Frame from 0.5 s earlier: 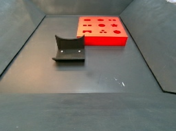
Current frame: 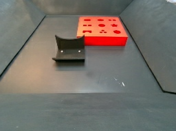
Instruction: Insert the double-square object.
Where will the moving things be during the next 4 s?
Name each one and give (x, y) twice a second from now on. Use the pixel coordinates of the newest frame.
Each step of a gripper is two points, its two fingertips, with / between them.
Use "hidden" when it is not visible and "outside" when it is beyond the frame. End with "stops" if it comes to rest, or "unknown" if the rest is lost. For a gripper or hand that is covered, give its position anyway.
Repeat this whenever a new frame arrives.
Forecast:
blue-grey double-square peg: hidden hidden hidden (87, 6) (88, 7) (88, 8) (88, 10) (88, 11) (88, 18)
robot gripper: outside outside outside outside outside outside (82, 2)/(93, 2) (83, 3)/(93, 3) (83, 11)/(93, 11)

